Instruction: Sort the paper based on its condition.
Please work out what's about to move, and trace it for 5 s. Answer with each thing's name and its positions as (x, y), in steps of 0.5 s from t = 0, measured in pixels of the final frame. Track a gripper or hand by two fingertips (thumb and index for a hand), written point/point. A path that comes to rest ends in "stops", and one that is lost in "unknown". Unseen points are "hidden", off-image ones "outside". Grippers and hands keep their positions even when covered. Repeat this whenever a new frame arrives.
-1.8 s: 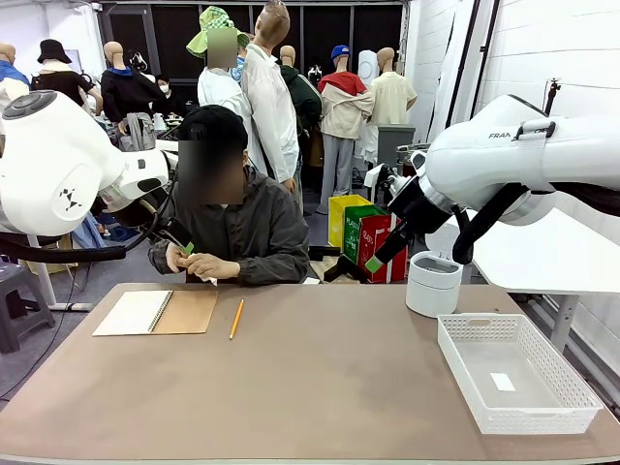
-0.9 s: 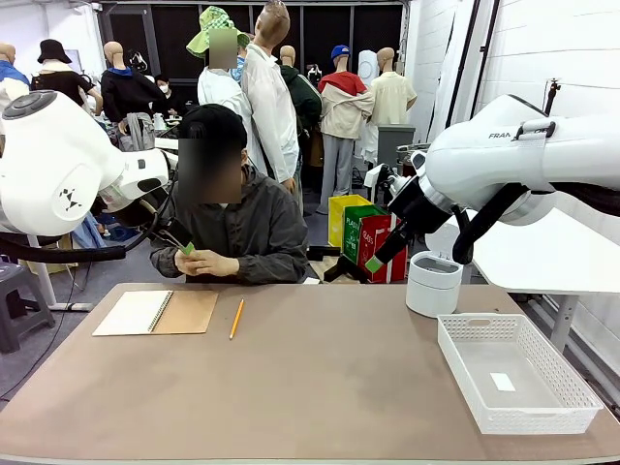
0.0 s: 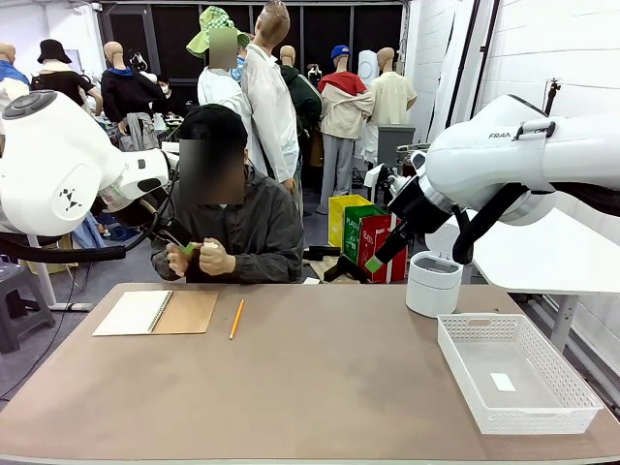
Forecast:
white crumpled paper: (210, 252) (260, 311) (290, 348) stops
orange pencil: (236, 319) (236, 319) (236, 319) (237, 318) (237, 316) (207, 288) (167, 266) (123, 252) (114, 275) (117, 297) (123, 301)
hand on the left: (195, 245)/(188, 259) (189, 263)/(185, 273) (186, 273)/(183, 282) (188, 272)/(185, 282) (190, 272)/(187, 282) (182, 262)/(189, 278) (166, 264)/(166, 274) (136, 261)/(138, 271) (134, 288)/(135, 299) (139, 311)/(139, 320) (142, 313)/(143, 322)
hand on the right: (207, 240)/(201, 249) (254, 300)/(244, 308) (271, 323)/(256, 325) (251, 302)/(236, 300) (243, 302)/(236, 306) (217, 274)/(213, 284) (194, 263)/(187, 273) (165, 290)/(154, 304) (158, 298)/(146, 312) (158, 301)/(146, 317) (157, 305)/(148, 324)
robot's right gripper: (386, 251)/(369, 268) (386, 251)/(369, 268) (386, 251)/(369, 268) (386, 251)/(369, 268) (386, 251)/(369, 268) (384, 251)/(368, 268) (347, 254)/(332, 274) (322, 264)/(309, 286) (322, 266)/(308, 289) (316, 273)/(303, 296) (296, 298)/(285, 323)

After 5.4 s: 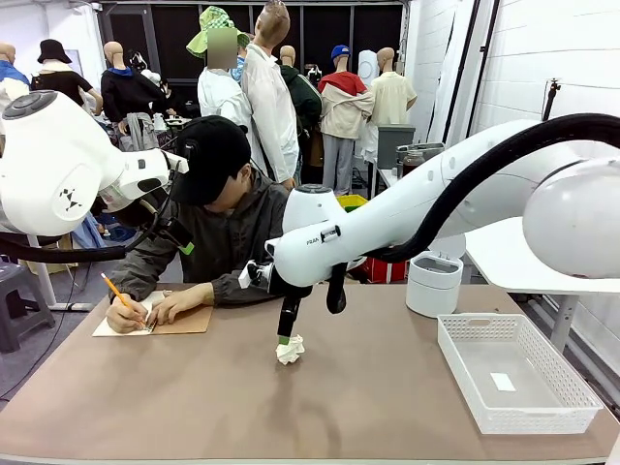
white crumpled paper: (290, 351) (290, 351) (290, 351) (290, 351) (290, 351) (289, 349) (292, 341) (323, 302) (359, 274) (371, 269) (394, 254)
hand on the left: (143, 313)/(143, 322) (143, 313)/(142, 322) (142, 313)/(141, 322) (142, 313)/(141, 322) (142, 313)/(141, 322) (137, 311)/(135, 321) stops
robot's right gripper: (291, 317)/(282, 341) (291, 324)/(284, 348) (291, 329)/(285, 353) (292, 334)/(286, 357) (293, 336)/(287, 360) (292, 342)/(287, 359) (292, 346)/(290, 355) (321, 305)/(317, 312) (376, 275)/(368, 280) (376, 274)/(368, 279) (396, 258)/(388, 264)

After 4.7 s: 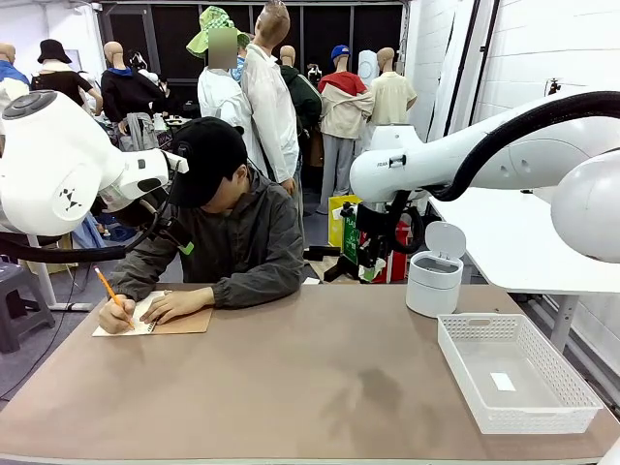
white crumpled paper: (372, 269) (409, 244) (422, 249) (427, 255) (429, 259) (430, 260) hidden hidden hidden hidden hidden
robot's right gripper: (377, 274)/(369, 279) (414, 246)/(406, 254) (432, 242)/(426, 250) (434, 247)/(427, 256) (436, 253)/(429, 262) (440, 251)/(430, 264) (445, 239)/(426, 262) (445, 238)/(426, 260) (445, 237)/(426, 260) (445, 237)/(426, 260) (439, 235)/(418, 256)

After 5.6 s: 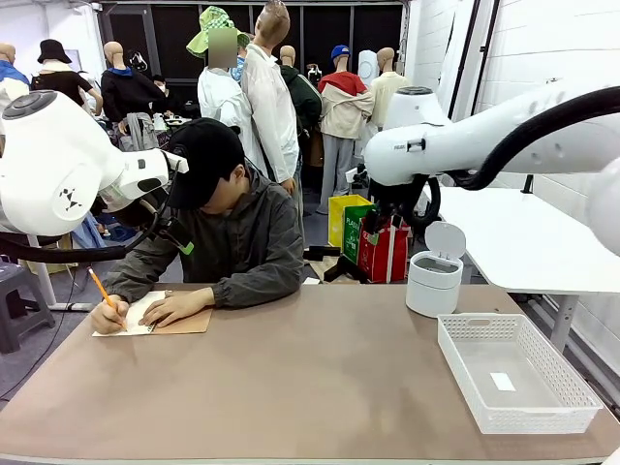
hand on the left: (124, 312)/(122, 323) (124, 312)/(121, 323) (123, 312)/(120, 323) (123, 312)/(120, 322) (121, 311)/(118, 322) (120, 311)/(116, 322) stops
robot's right gripper: (395, 228)/(373, 242) (386, 238)/(365, 251) (385, 237)/(364, 250) (357, 232)/(337, 244) (357, 227)/(340, 238) stops

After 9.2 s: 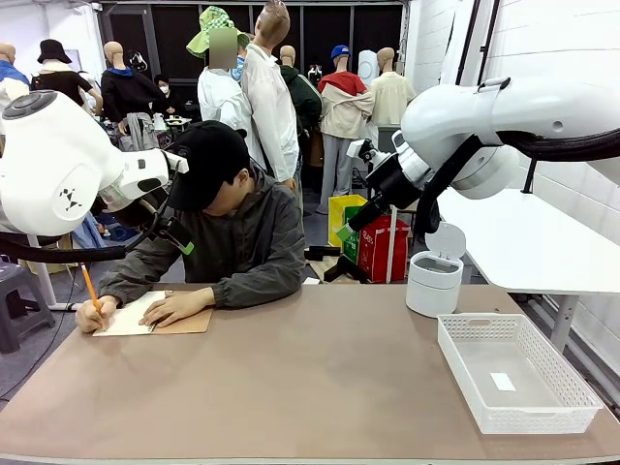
orange pencil: (93, 297) (94, 297) (89, 297) (88, 297) (87, 297) (86, 297) (91, 298) (122, 301) (149, 304) (226, 319) (231, 322)
hand on the left: (108, 312)/(102, 322) (108, 312)/(102, 322) (104, 313)/(98, 322) (103, 313)/(97, 323) (102, 313)/(96, 323) (101, 314)/(95, 323) (104, 313)/(99, 322) (122, 309)/(127, 314) (137, 305)/(148, 309) (144, 324)/(140, 334) (144, 321)/(140, 330)
hand on the right: (152, 305)/(139, 323) (152, 305)/(139, 323) (152, 305)/(139, 323) (152, 305)/(139, 323) (152, 305)/(139, 323) (152, 305)/(139, 323) (153, 304)/(140, 321) (156, 301)/(149, 313) (159, 298)/(157, 307) (225, 313)/(222, 321) (208, 309)/(210, 319)

